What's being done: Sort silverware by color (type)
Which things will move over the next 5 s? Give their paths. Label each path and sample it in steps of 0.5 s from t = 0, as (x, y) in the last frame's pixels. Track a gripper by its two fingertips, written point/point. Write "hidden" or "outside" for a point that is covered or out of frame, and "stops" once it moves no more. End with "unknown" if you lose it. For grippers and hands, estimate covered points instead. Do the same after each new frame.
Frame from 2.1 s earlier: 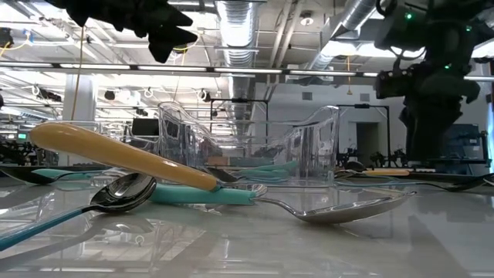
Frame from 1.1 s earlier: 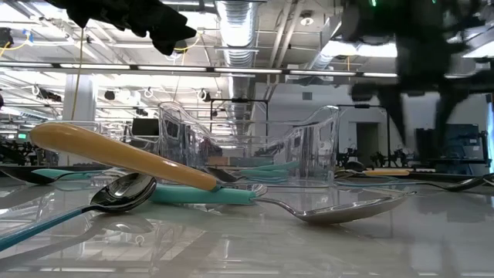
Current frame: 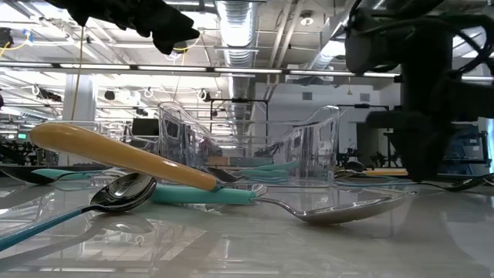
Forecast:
blue-handled metal spoon: (426, 184) (425, 185) (464, 186) (385, 129) (284, 64) (255, 122) (253, 173) stops
robot's left gripper: (198, 33)/(193, 24) (199, 34)/(194, 26) (199, 33)/(194, 24) (201, 19)/(196, 10) (184, 37)/(177, 28) (171, 65)/(165, 58) (163, 74)/(158, 65) (116, 119)/(120, 112) (103, 155)/(112, 152) (119, 143)/(126, 143) (121, 128)/(127, 126)
robot's right gripper: (429, 178)/(417, 183) (431, 195)/(426, 197) (479, 188)/(477, 188) (413, 117)/(410, 117) (267, 50)/(267, 50) (247, 111)/(247, 111) (272, 80)/(271, 84) (322, 32)/(316, 40) (352, 64)/(344, 71) stops

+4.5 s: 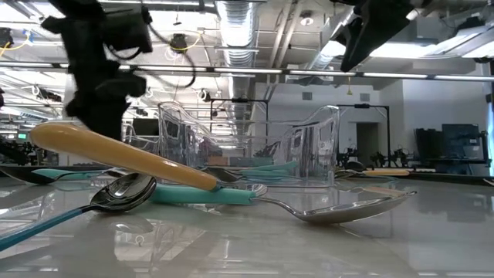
blue-handled metal spoon: (54, 175) (54, 175) (54, 175) (54, 175) (52, 175) (53, 172) (57, 174) (59, 175) (59, 175) (74, 162) (125, 98)
teal-handled spoon: (75, 175) (75, 175) (75, 175) (78, 175) stops
robot's left gripper: (116, 146)/(123, 146) (124, 127)/(130, 124) (95, 156)/(99, 159) (91, 177)/(96, 181) (100, 180)/(101, 180) (115, 155)/(115, 155) (131, 111)/(131, 111) (78, 152)/(78, 151) (73, 187)/(76, 187) (92, 171)/(92, 171) (123, 94)/(123, 94)
robot's right gripper: (350, 65)/(342, 71) (350, 65)/(342, 71) (346, 65)/(338, 71) (344, 73)/(336, 78) (344, 74)/(336, 79) (344, 73)/(336, 79) (348, 75)/(342, 82) (343, 72)/(337, 79) stops

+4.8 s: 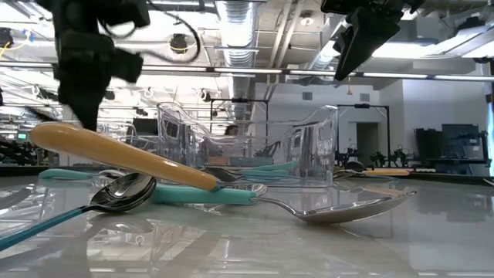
blue-handled metal spoon: (86, 127) (184, 55) (220, 104) (244, 150) (247, 174) stops
yellow-handled spoon: hidden hidden hidden hidden hidden hidden hidden hidden hidden (381, 79) (323, 47)
robot's left gripper: (99, 130)/(99, 130) (195, 62)/(195, 62) (244, 124)/(244, 124) (233, 129)/(229, 129) (215, 71)/(212, 68) (206, 33)/(201, 29) (213, 39)/(208, 36) (214, 39)/(209, 36) (213, 43)/(209, 40) outside (251, 14)/(242, 3)
robot's right gripper: (343, 72)/(337, 79) (344, 73)/(338, 79) (380, 89)/(374, 94) (453, 68)/(446, 80) outside outside outside outside outside (342, 20)/(345, 23) outside

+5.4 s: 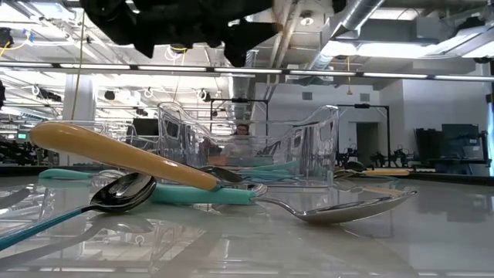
yellow-handled spoon: (277, 21) (272, 24) (272, 25) (220, 39) (147, 69) (115, 137) (113, 161) (112, 171) stops
robot's left gripper: (282, 28)/(274, 7) (286, 30)/(281, 15) (282, 25)/(280, 22) (258, 46)/(257, 45) (139, 83)/(141, 83) (117, 134)/(119, 134) (106, 128)/(118, 124) (140, 81)/(143, 65) (186, 23)/outside (200, 27)/outside (208, 31)/(189, 8)
robot's right gripper: outside outside outside outside/(284, 0) (305, 16)/(315, 31) outside/(330, 20) outside/(333, 19) (335, 12)/(339, 38) (341, 9)/(343, 39) outside/(400, 22) outside

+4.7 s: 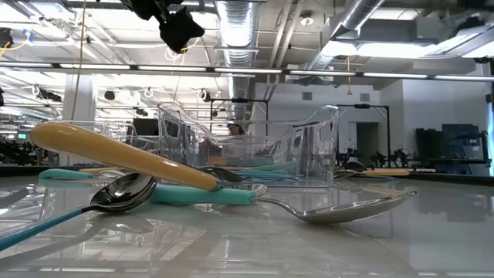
blue-handled metal spoon: hidden hidden hidden hidden hidden hidden hidden (247, 155) (249, 173) stops
robot's left gripper: (201, 32)/(181, 4) (211, 27)/(190, 10) (216, 32)/(198, 20) (209, 40)/(190, 25) (196, 45)/(174, 31) (186, 48)/(161, 31) (185, 49)/(158, 33) (187, 47)/(161, 32) (190, 50)/(168, 32) outside outside
robot's right gripper: outside outside outside outside outside (342, 52)/(342, 52) (240, 84)/(240, 84) (250, 123)/(251, 121) (314, 48)/(311, 56) outside outside

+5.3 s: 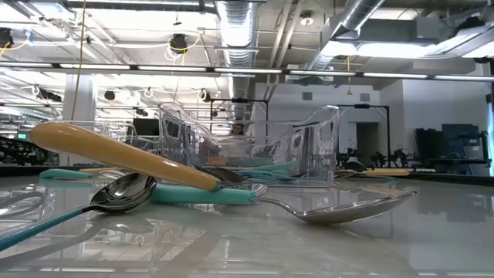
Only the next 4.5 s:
blue-handled metal spoon: hidden hidden hidden hidden (104, 50) (182, 63) (240, 98) (268, 162) (276, 177) (276, 177)
robot's left gripper: outside outside outside outside (91, 53)/(91, 53) (227, 36)/(227, 36) (247, 112)/(247, 112) (252, 95)/(252, 92) (219, 79)/(217, 74) (205, 29)/(200, 21)

